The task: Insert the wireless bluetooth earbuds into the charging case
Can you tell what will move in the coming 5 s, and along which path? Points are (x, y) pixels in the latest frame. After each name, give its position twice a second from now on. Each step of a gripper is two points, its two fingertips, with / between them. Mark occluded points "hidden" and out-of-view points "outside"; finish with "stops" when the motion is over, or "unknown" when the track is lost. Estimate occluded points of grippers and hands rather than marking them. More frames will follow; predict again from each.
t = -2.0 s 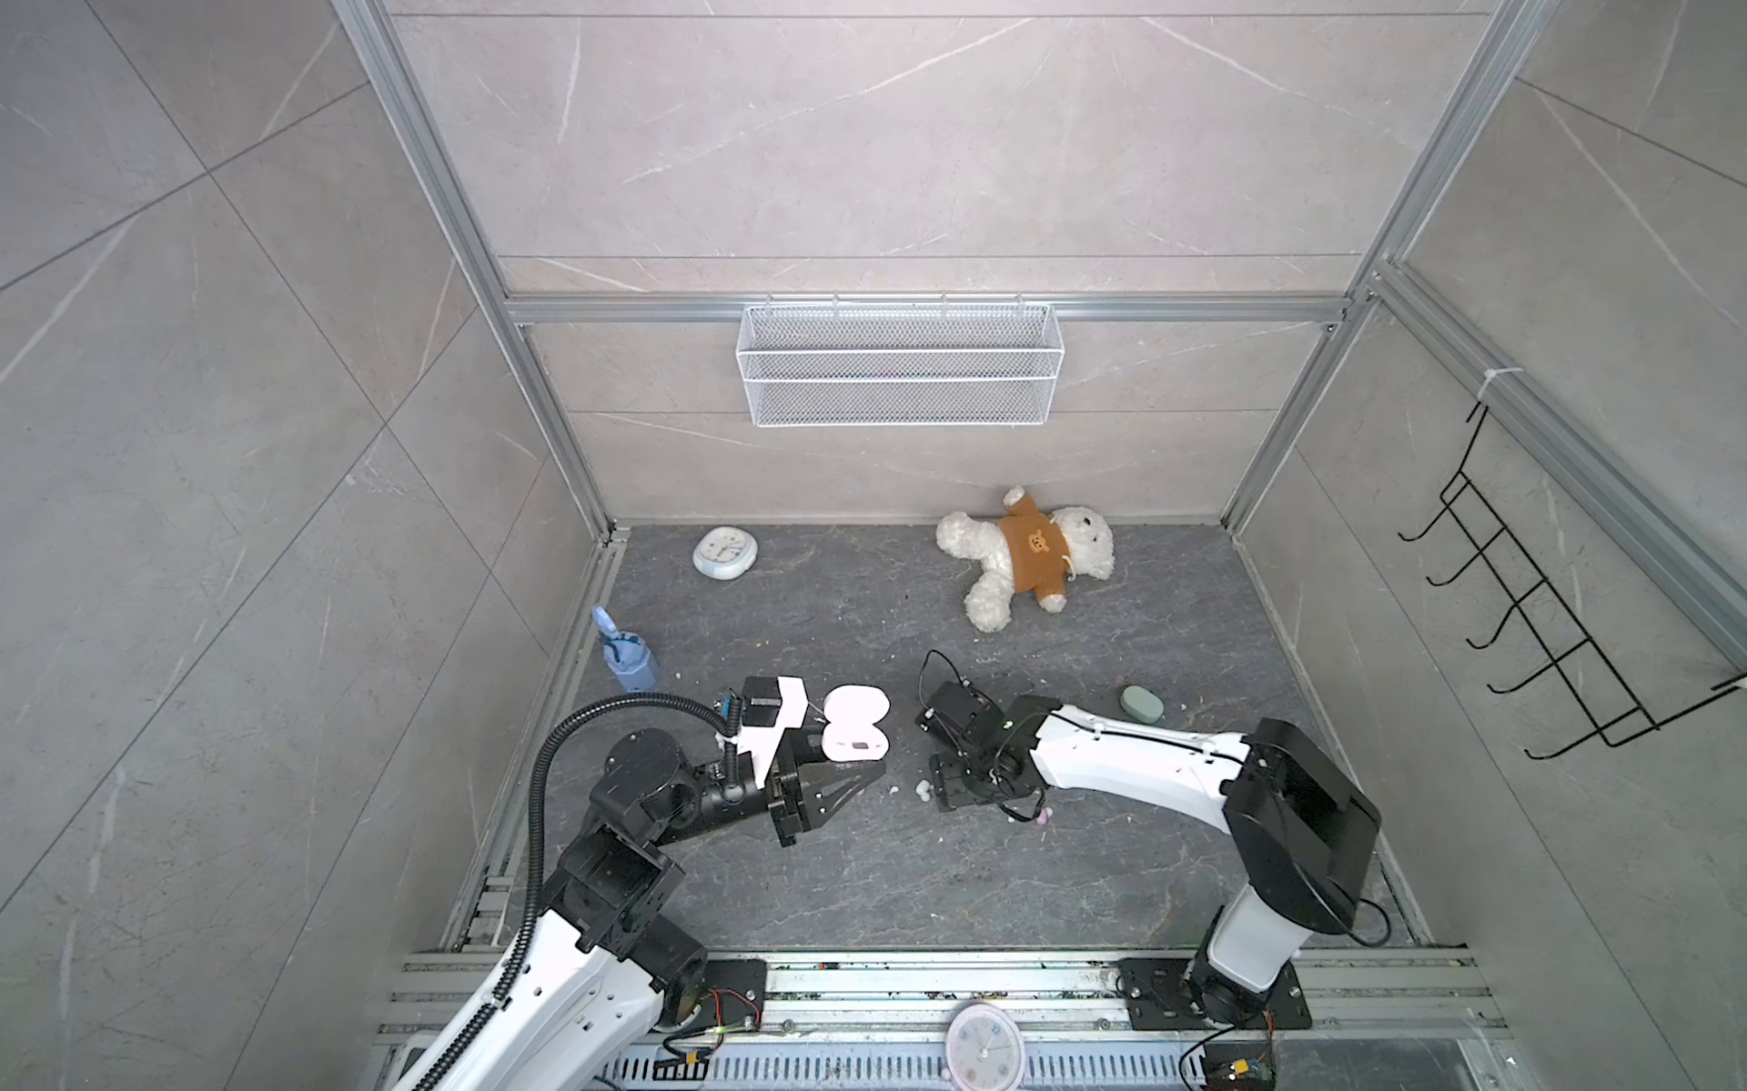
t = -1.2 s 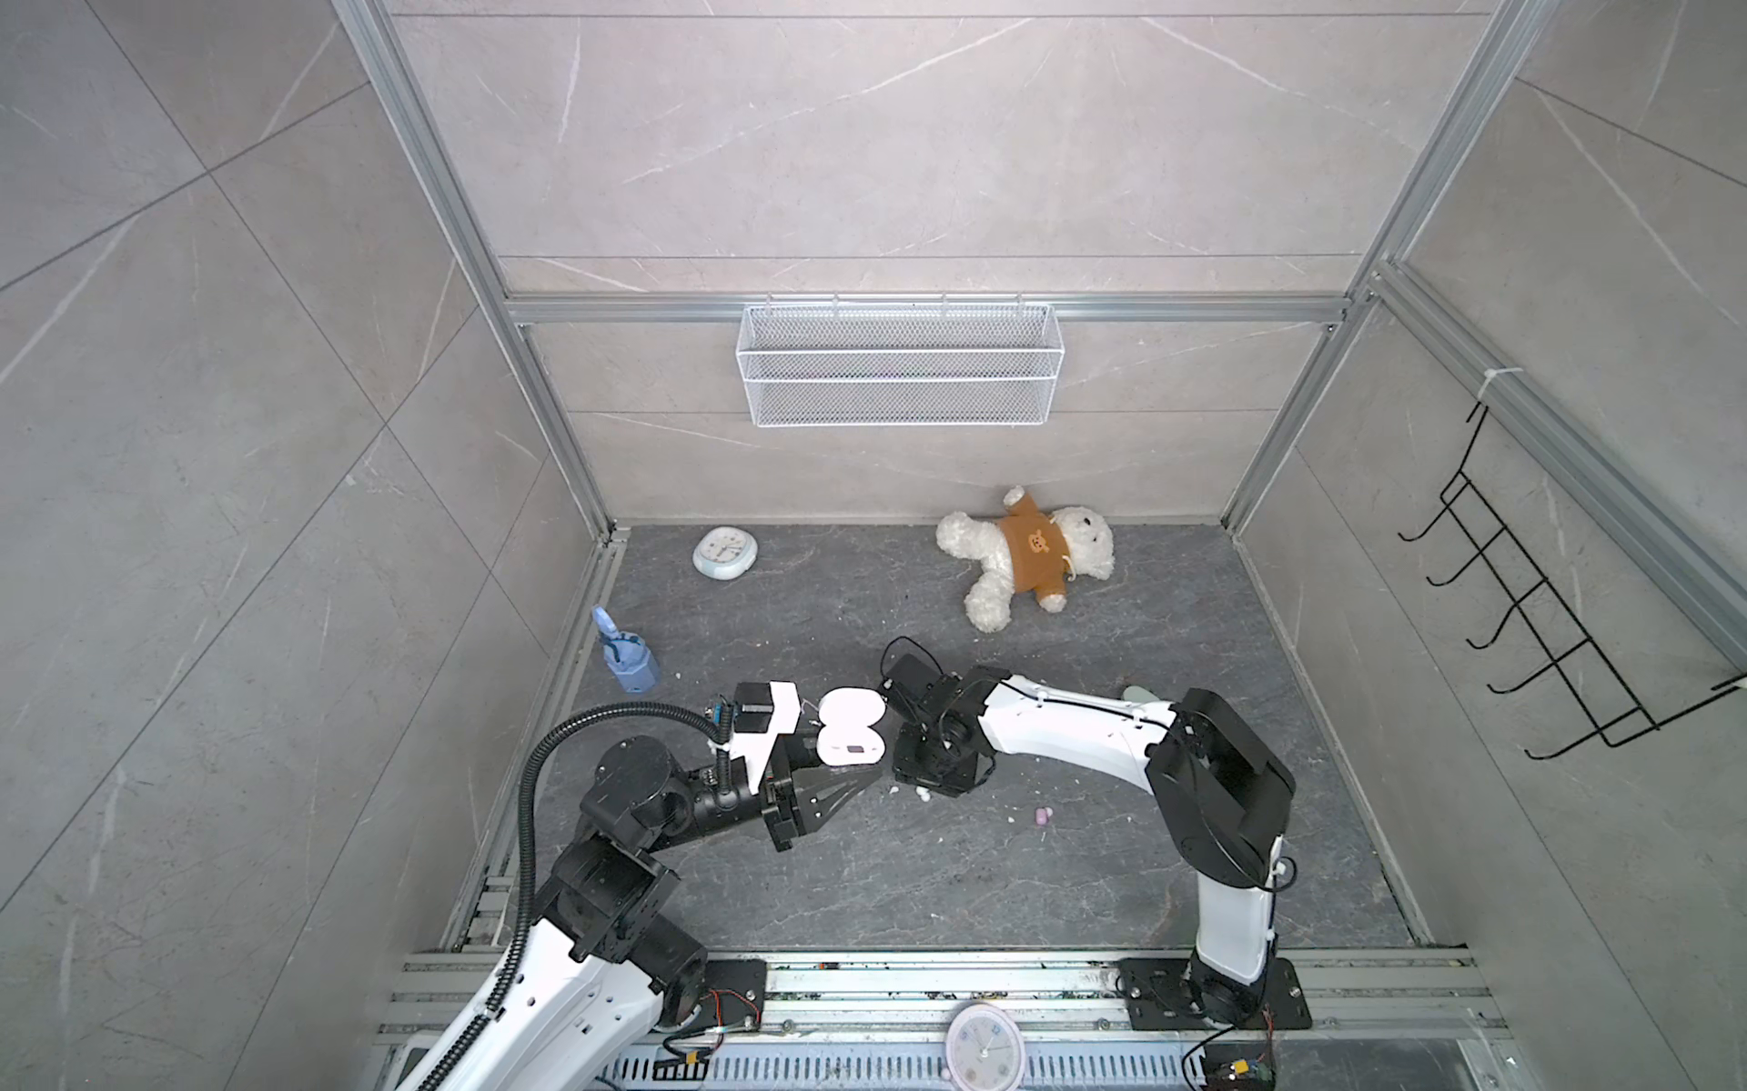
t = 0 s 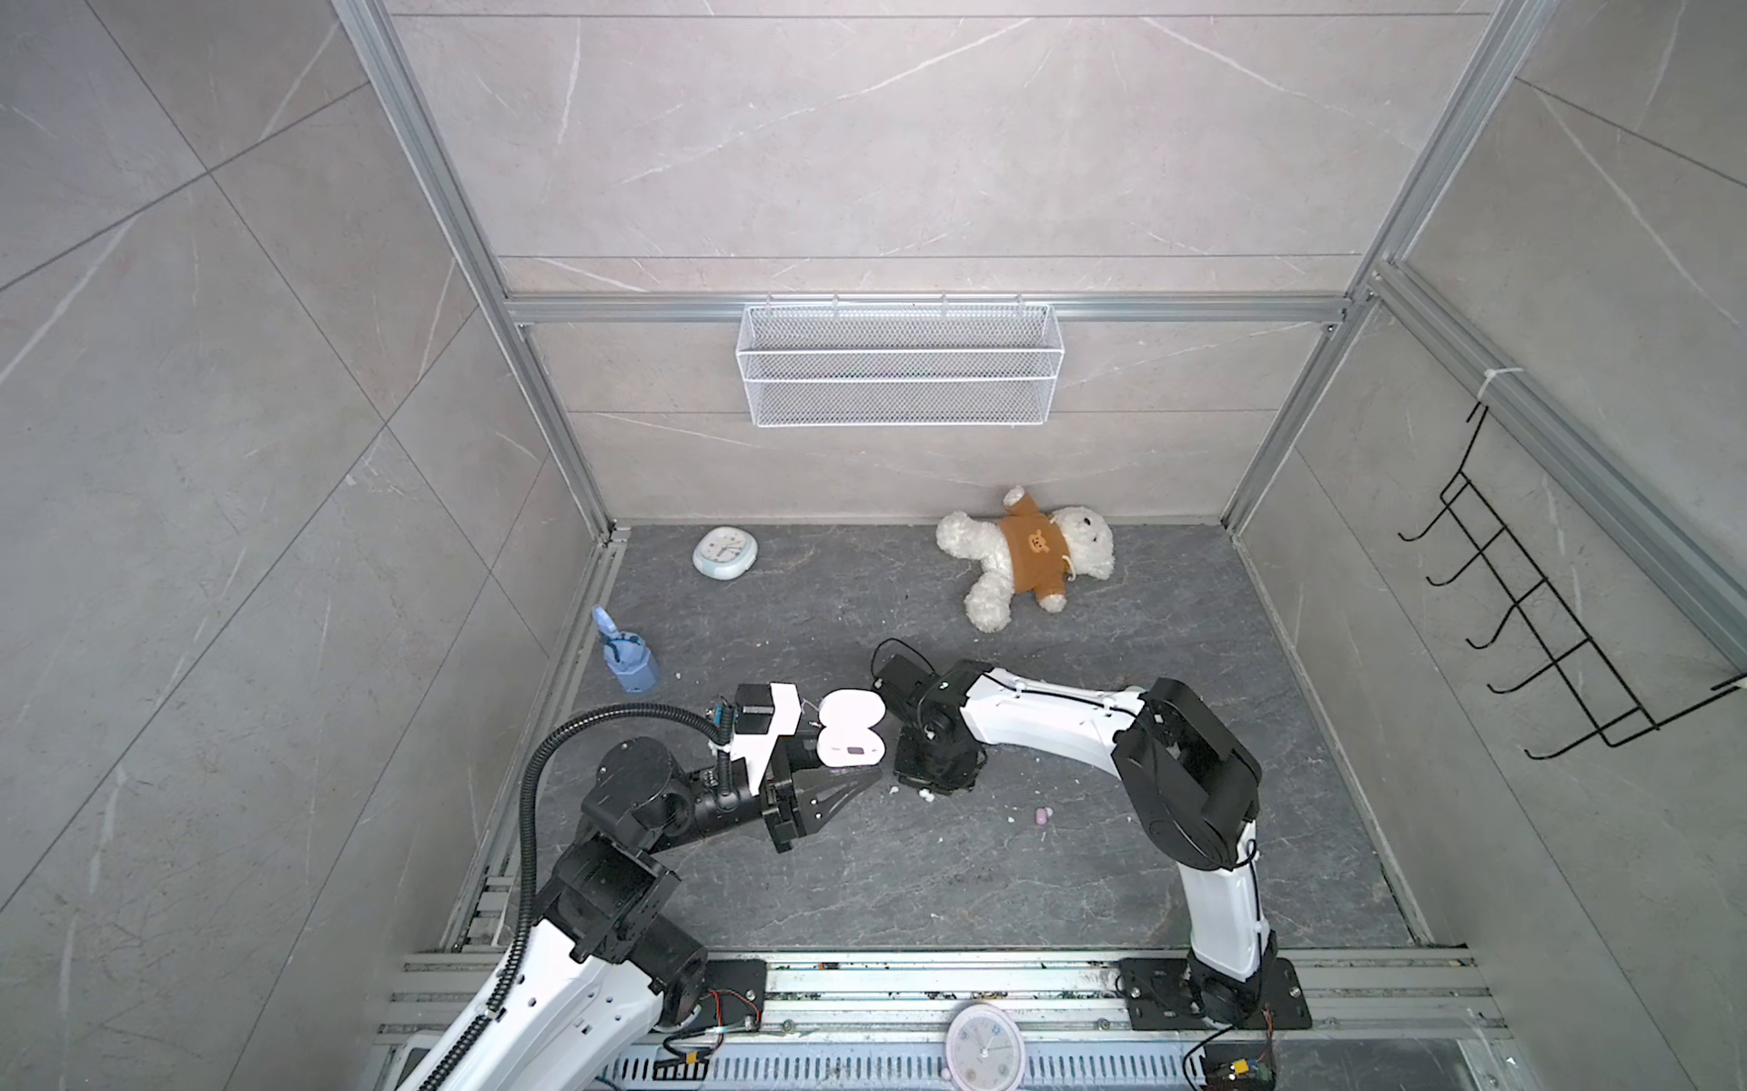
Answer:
white charging case: (852, 726) (866, 711) (890, 687) (916, 669) (932, 662) (931, 657) (931, 659) (934, 665) stops
white earbud: (928, 794) (950, 771) (977, 720) (967, 671) (931, 655) hidden hidden hidden hidden hidden hidden
robot's left gripper: (870, 734)/(880, 766) (882, 723)/(892, 753) (905, 702)/(915, 729) (933, 679)/(942, 706) (953, 670)/(960, 700) (953, 668)/(959, 698) (954, 671)/(960, 701) stops
robot's right gripper: (920, 786)/(931, 788) (938, 757)/(948, 760) (973, 704)/(982, 708) (969, 644)/(976, 649) (927, 639)/(934, 643) (916, 652)/(923, 656) (915, 656)/(923, 660) (916, 656)/(932, 666) (922, 662)/(946, 676) (921, 655)/(951, 668) (904, 654)/(934, 665)

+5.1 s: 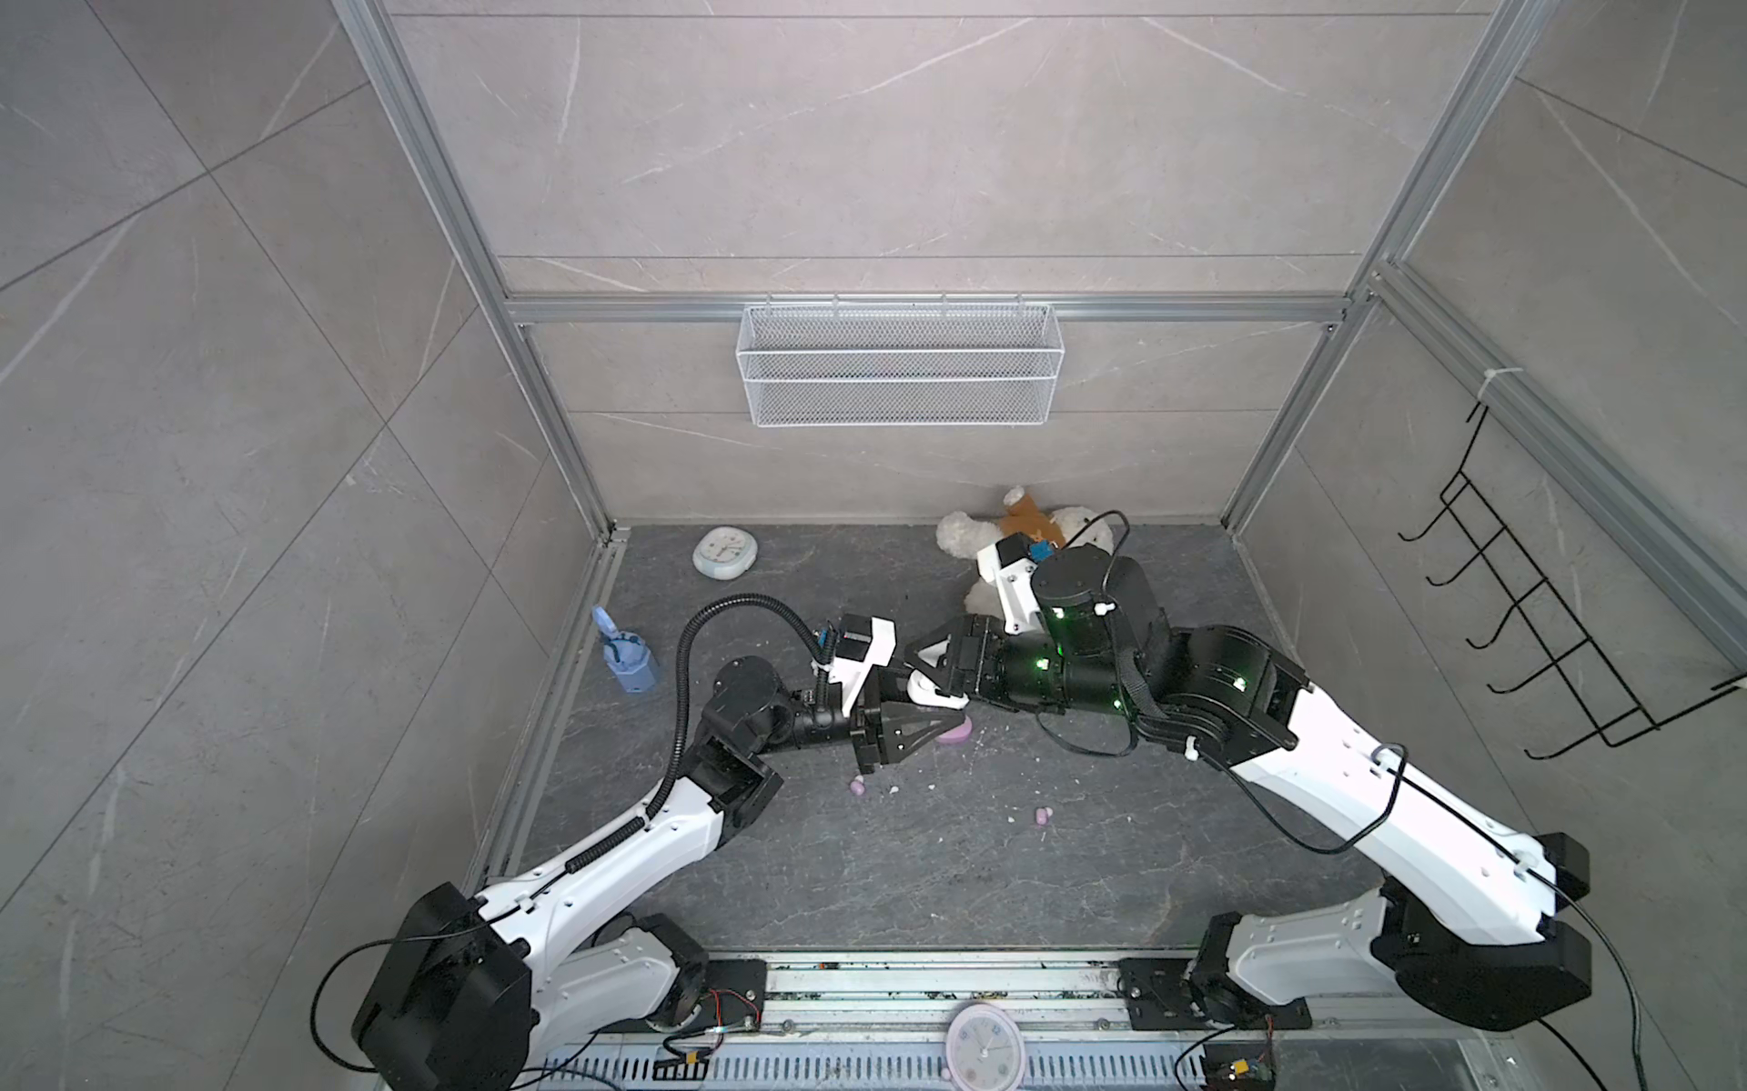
white charging case: (936, 674) (936, 671) (940, 680) (944, 688) (947, 701) (980, 711) (1072, 754) (1122, 800) stops
robot's left gripper: (956, 683)/(960, 713) (953, 682)/(958, 714) (954, 682)/(959, 715) (956, 687)/(963, 719) (960, 700)/(966, 732) (959, 703)/(966, 735) (930, 686)/(960, 757) (888, 694)/(931, 754) (870, 691)/(918, 745) (847, 701)/(897, 750) (831, 707)/(884, 753)
robot's right gripper: (907, 653)/(938, 664) (950, 611)/(981, 620) (919, 655)/(953, 659) (934, 665)/(988, 678) (912, 693)/(967, 709) (918, 701)/(962, 715) (1075, 731)/(1117, 755) (1107, 787)/(1150, 810) (1092, 791)/(1153, 823) (962, 716)/(1029, 728) (919, 693)/(983, 695)

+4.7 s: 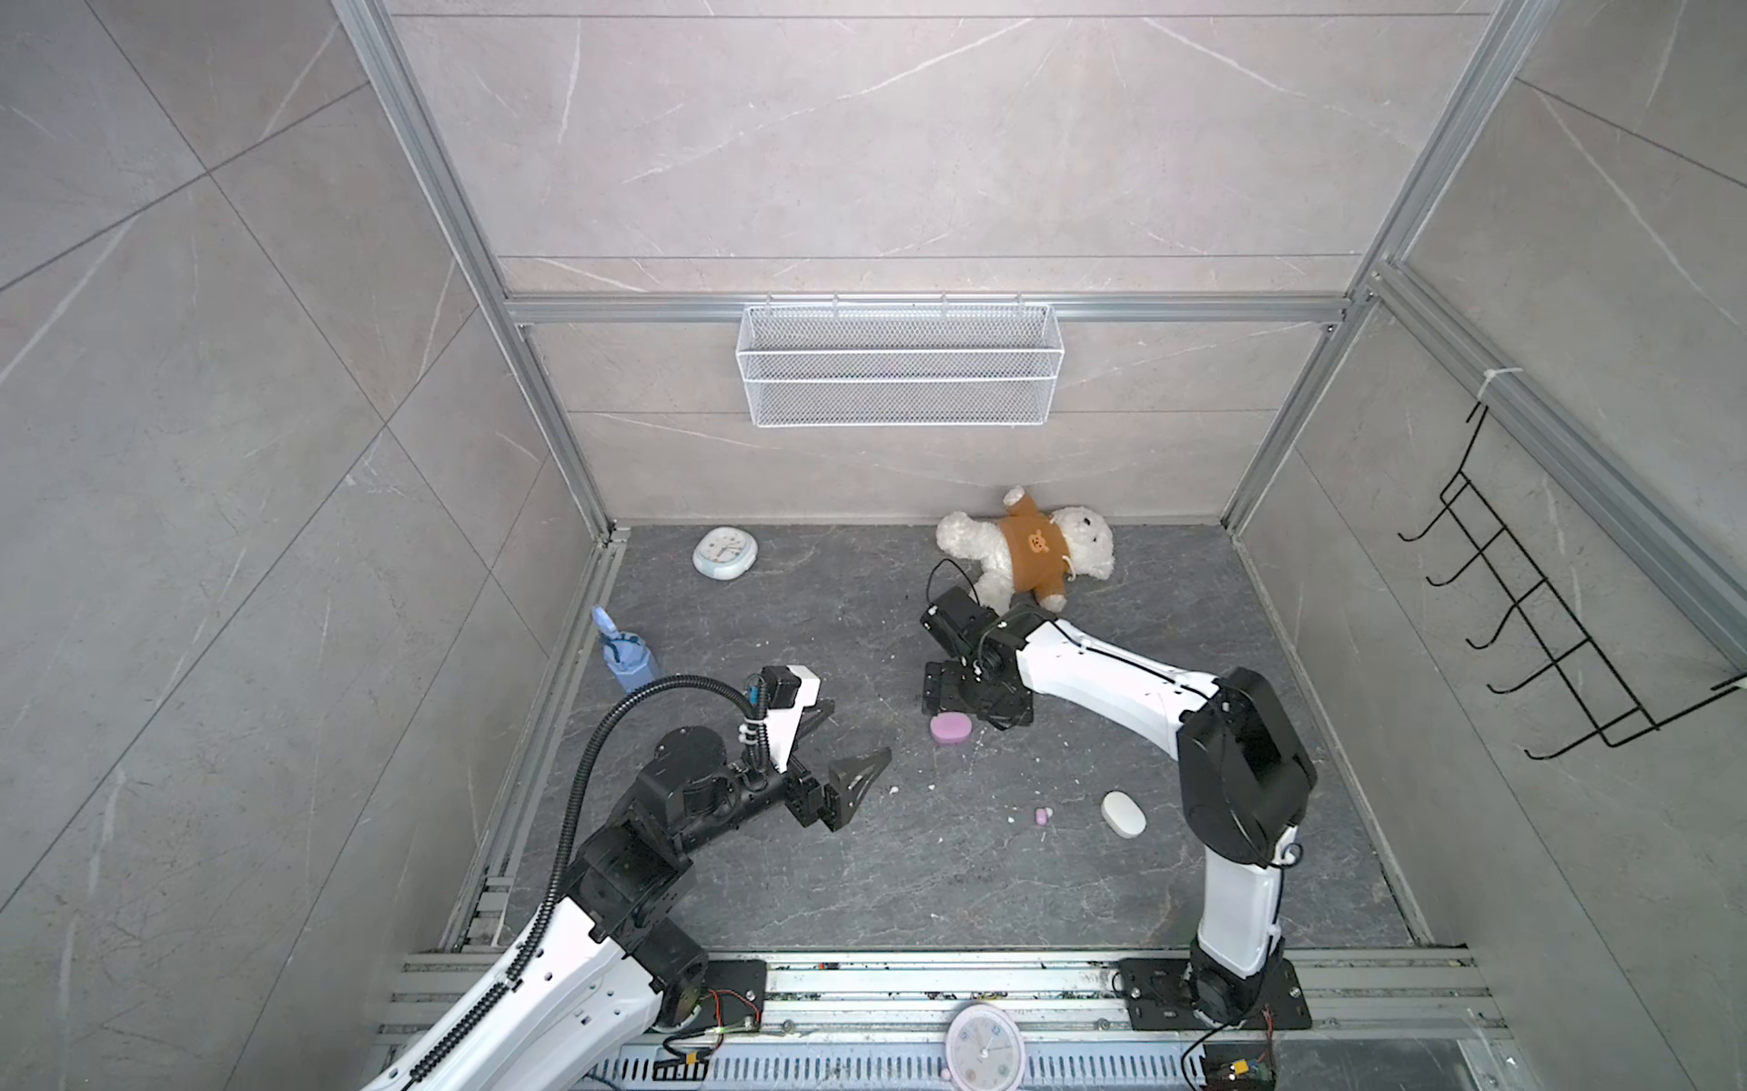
robot's left gripper: (836, 705)/(888, 753) (831, 707)/(884, 753) (833, 709)/(887, 753) (836, 713)/(889, 757) (840, 717)/(891, 763) (841, 717)/(891, 762) (845, 715)/(896, 761) (875, 718)/(917, 776) (916, 728)/(943, 793) (931, 735)/(947, 784) (935, 722)/(950, 771)
robot's right gripper: (936, 704)/(1003, 712) (926, 707)/(988, 706) (976, 752)/(1041, 747) (980, 728)/(1049, 735) (955, 729)/(1017, 722) (958, 738)/(1006, 729) (961, 736)/(1000, 730) (956, 706)/(997, 708) (923, 733)/(961, 738) stops

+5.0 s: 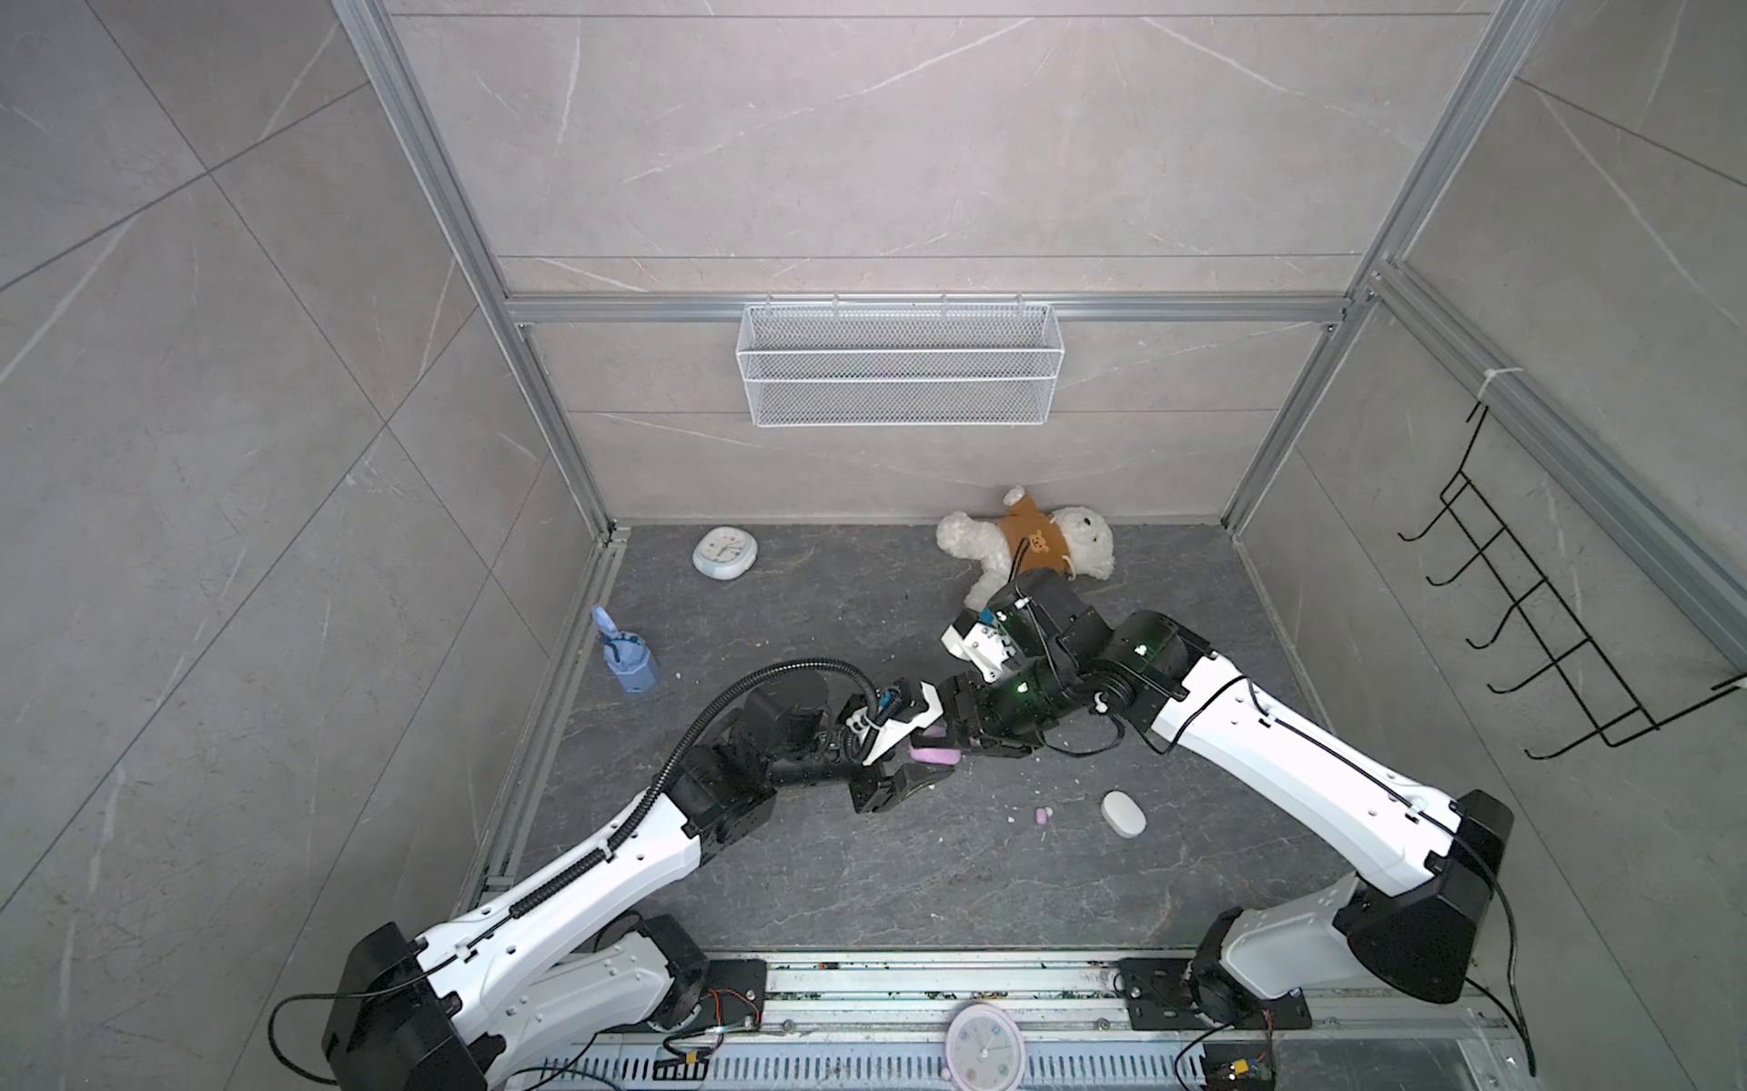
robot's left gripper: (935, 722)/(950, 771) (939, 734)/(953, 783) (941, 740)/(952, 780) (942, 745)/(950, 780) (941, 750)/(949, 784) (945, 748)/(952, 782) (960, 752)/(966, 785) (973, 770)/(974, 802) (973, 769)/(974, 801) (973, 775)/(973, 807) (970, 783)/(970, 815)
robot's right gripper: (915, 742)/(952, 748) (915, 742)/(952, 748) (914, 743)/(951, 749) (913, 745)/(950, 753) (915, 750)/(952, 757) (912, 746)/(963, 757) (972, 723)/(1027, 731) (971, 804)/(1014, 745) (967, 796)/(1012, 735) (969, 786)/(1014, 727) (980, 749)/(1035, 698)

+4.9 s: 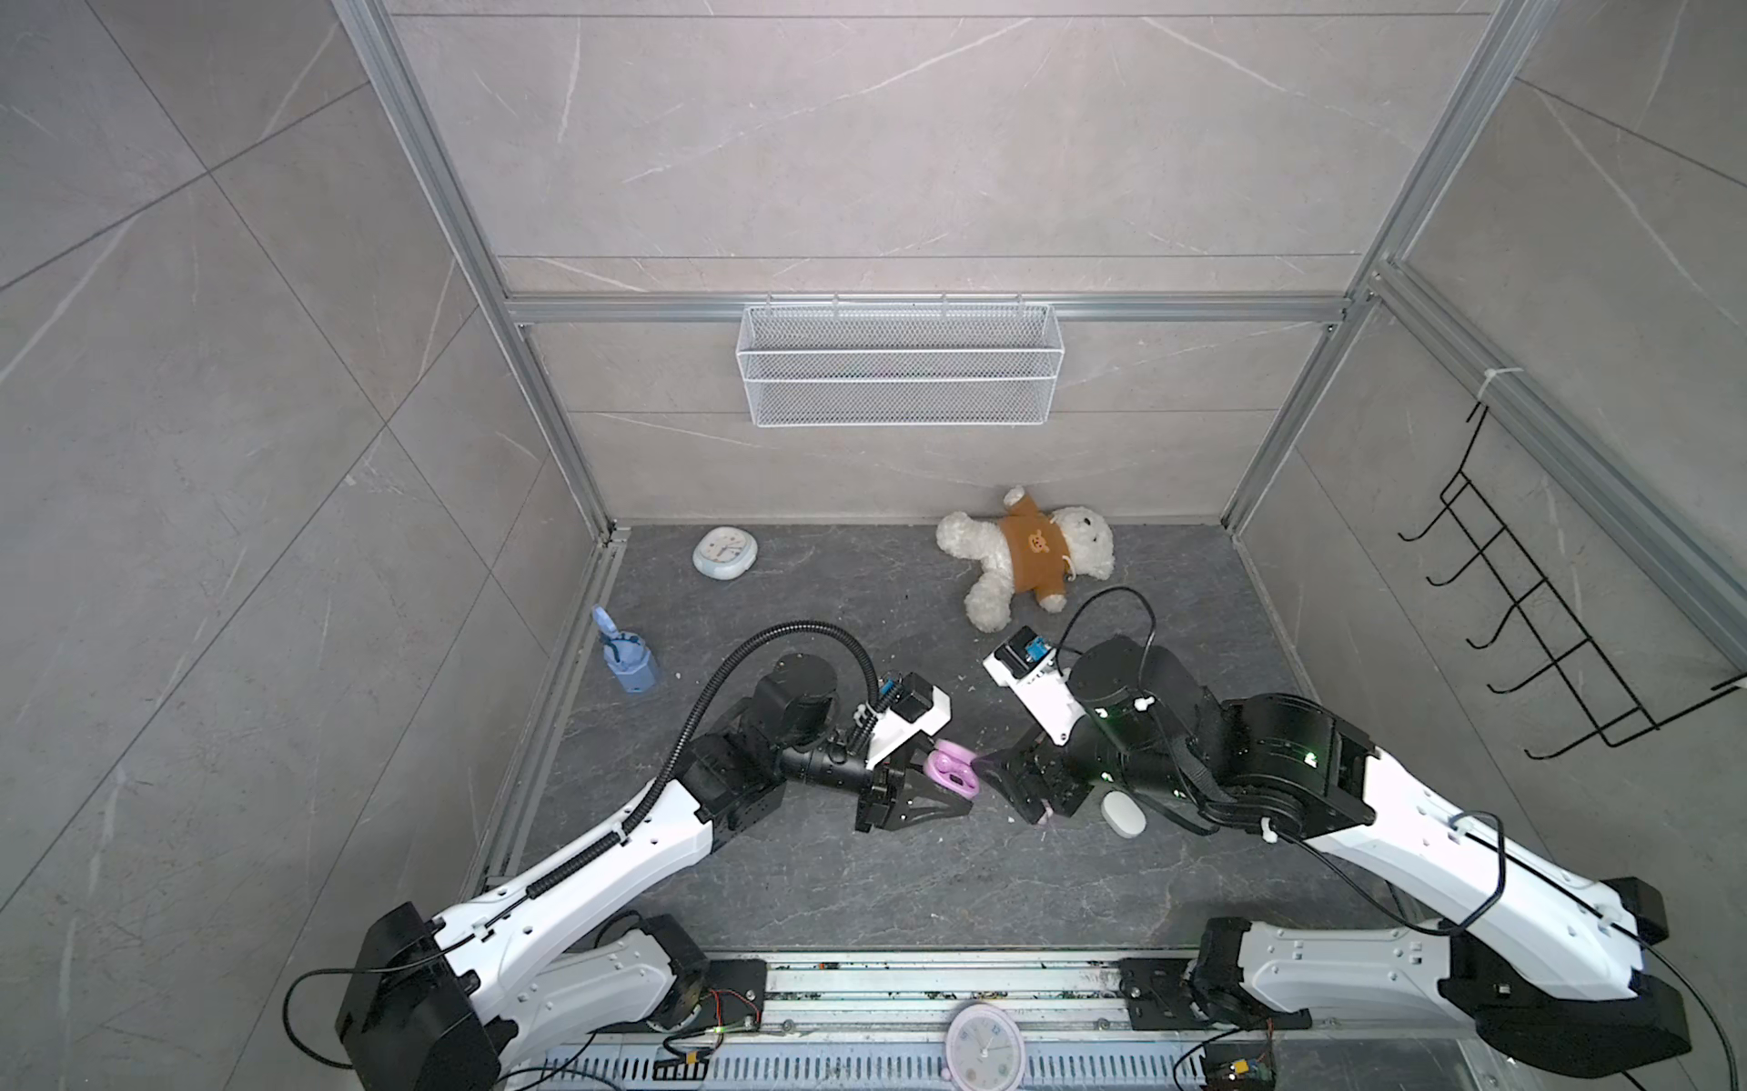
robot's right gripper: (975, 766)/(1025, 711) (978, 746)/(1038, 695) (1023, 765)/(1094, 766) (999, 822)/(1059, 842) (988, 805)/(1041, 827) (979, 800)/(1032, 822) (998, 794)/(1056, 806) (984, 798)/(1039, 808) (978, 801)/(1030, 811) (973, 802)/(1020, 810) (995, 797)/(1027, 805)

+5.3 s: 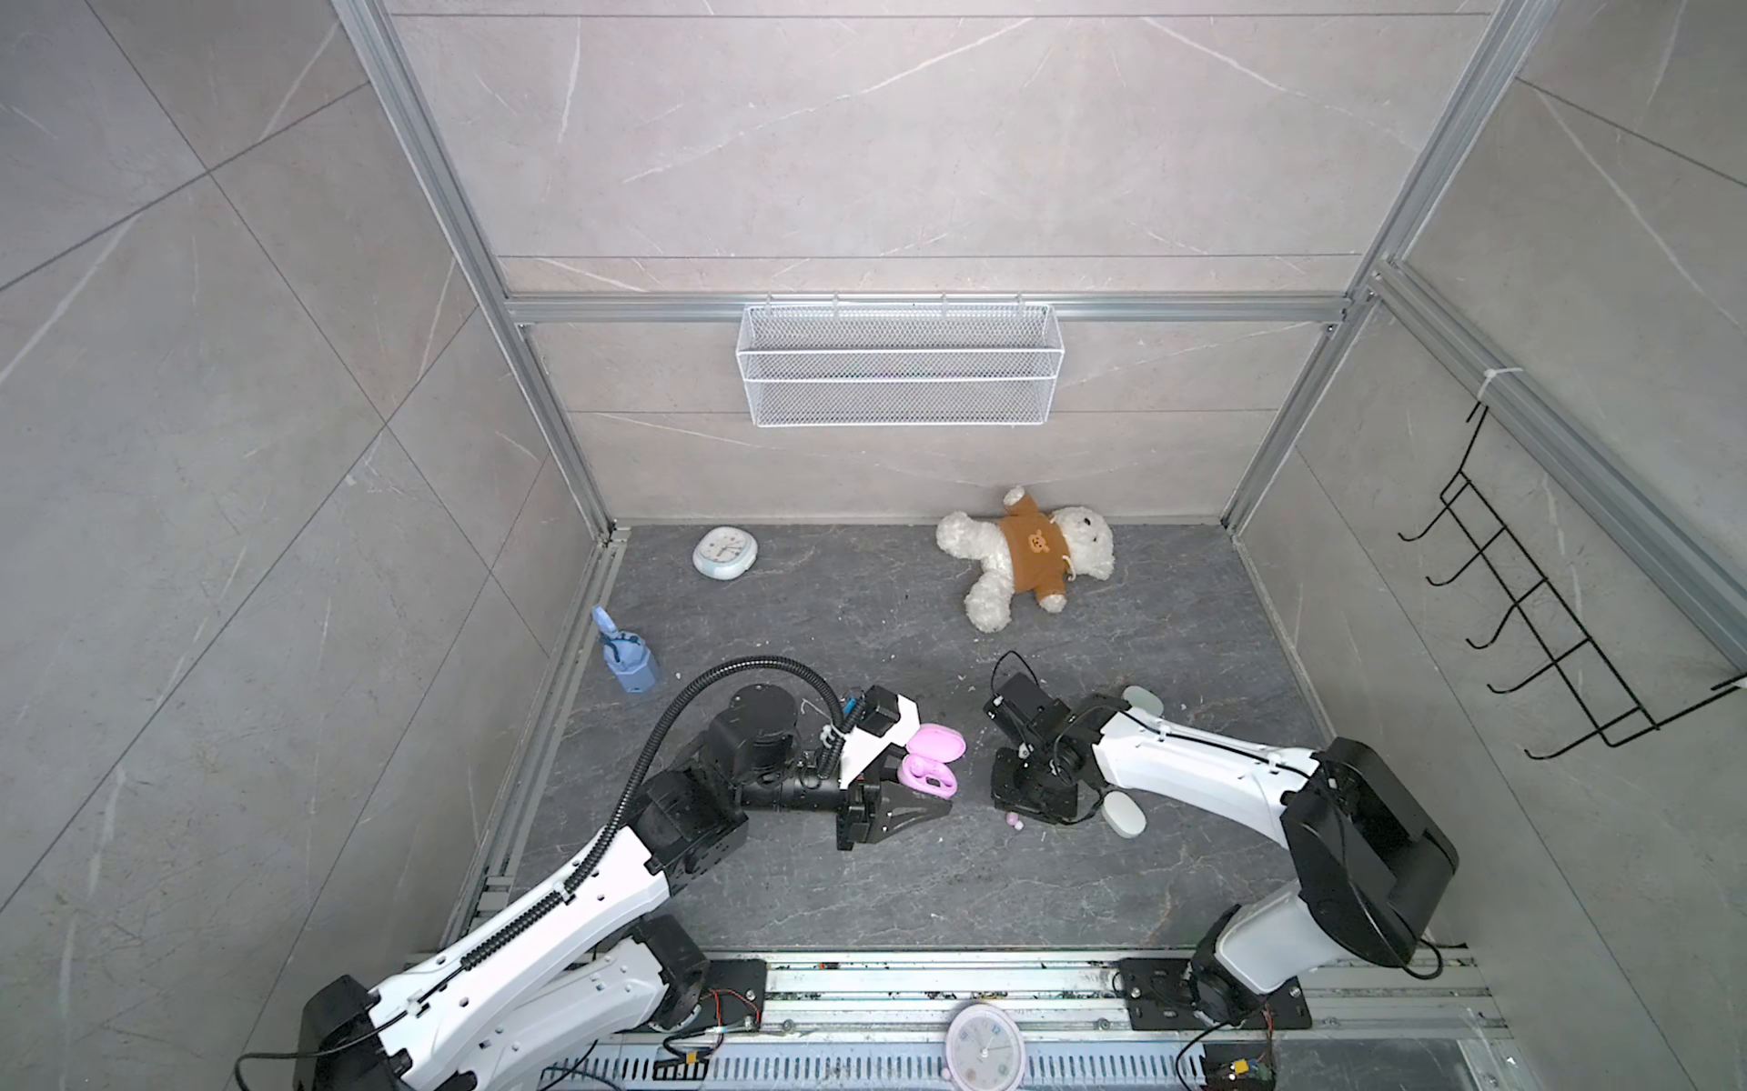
pink charging case: (931, 758) (931, 758) (929, 758) (932, 748) (936, 735) (941, 723) (947, 704) (957, 689) stops
pink earbud: (1016, 821) (1016, 821) (1016, 821) (1016, 803) (1016, 780) (1016, 757) (1021, 704) (1000, 690) (983, 687) (972, 690) (962, 694)
robot's left gripper: (943, 775)/(948, 807) (942, 774)/(947, 807) (941, 774)/(946, 807) (941, 774)/(946, 807) (941, 773)/(946, 806) (954, 748)/(962, 777) (960, 719)/(967, 747) (982, 698)/(984, 728) stops
robot's right gripper: (997, 803)/(1023, 810) (1000, 808)/(1020, 814) (998, 810)/(1018, 816) (999, 814)/(1018, 818) (1005, 817)/(1015, 819) (1008, 760)/(1017, 763) (1015, 685)/(1022, 689) (983, 684)/(988, 685) (973, 677)/(979, 678) (966, 680)/(972, 681) (957, 681)/(981, 684)

